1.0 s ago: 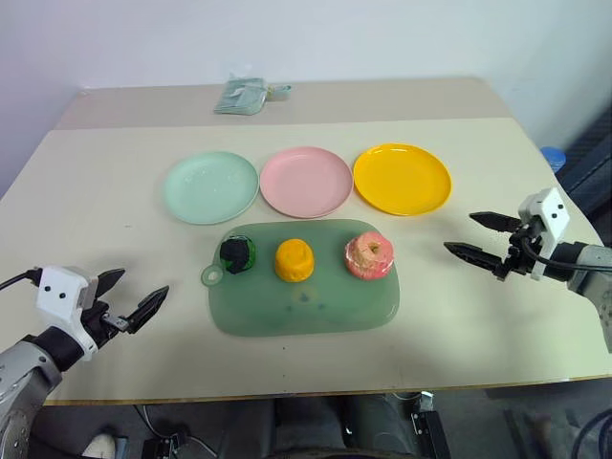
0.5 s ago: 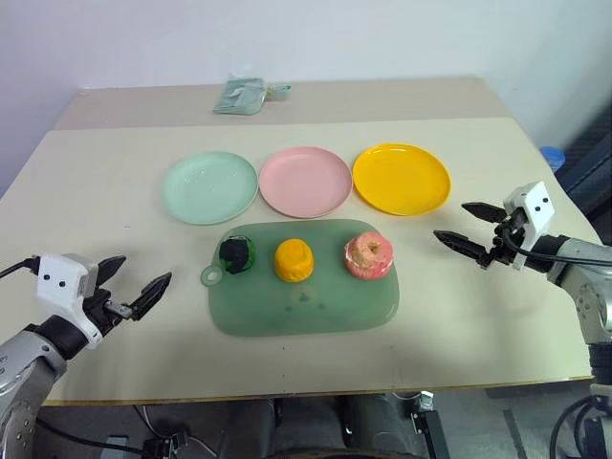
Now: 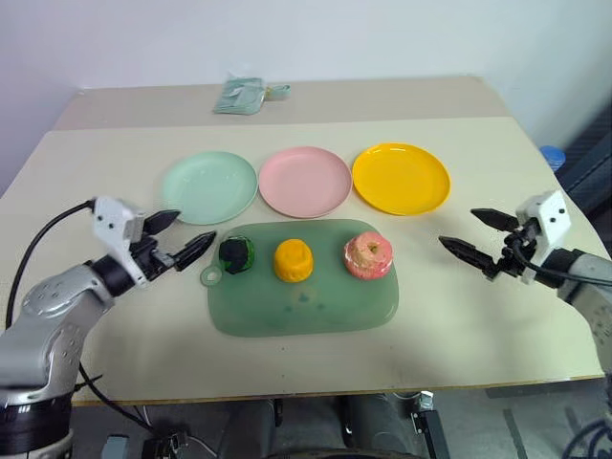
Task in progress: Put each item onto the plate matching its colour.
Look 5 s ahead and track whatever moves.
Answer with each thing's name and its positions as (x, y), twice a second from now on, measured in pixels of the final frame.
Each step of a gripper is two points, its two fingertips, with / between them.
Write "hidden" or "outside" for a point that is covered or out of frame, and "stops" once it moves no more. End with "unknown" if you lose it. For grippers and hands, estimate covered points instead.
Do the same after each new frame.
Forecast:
dark green round item: (236, 254) (226, 234) (203, 186) (203, 190) (204, 193) (200, 195) (192, 197) (199, 196) stops
yellow pudding-shaped item: (294, 260) (294, 260) (294, 260) (294, 260) (294, 260) (294, 249) (374, 190) (405, 179) (401, 179) (402, 179) (407, 179)
pink apple: (368, 255) (368, 255) (368, 255) (368, 255) (368, 255) (368, 255) (363, 254) (367, 255) (343, 220) (316, 174) (323, 179)
left gripper: (181, 211)/(217, 230) (222, 213)/(245, 240) (205, 170)/(227, 191) (205, 178)/(226, 187) (196, 244)/(222, 275) (207, 249)/(235, 284) (231, 246)/(258, 282) (229, 254)/(256, 290) (220, 249)/(249, 283) (196, 245)/(230, 275) (152, 235)/(195, 257)
right gripper: (470, 210)/(438, 237) (433, 223)/(409, 262) (413, 211)/(388, 252) (376, 198)/(352, 239) (316, 224)/(292, 260) (302, 228)/(280, 257) (375, 170)/(357, 192) (382, 198)/(366, 232) (352, 197)/(336, 228) (334, 158)/(313, 180) (387, 159)/(361, 187)

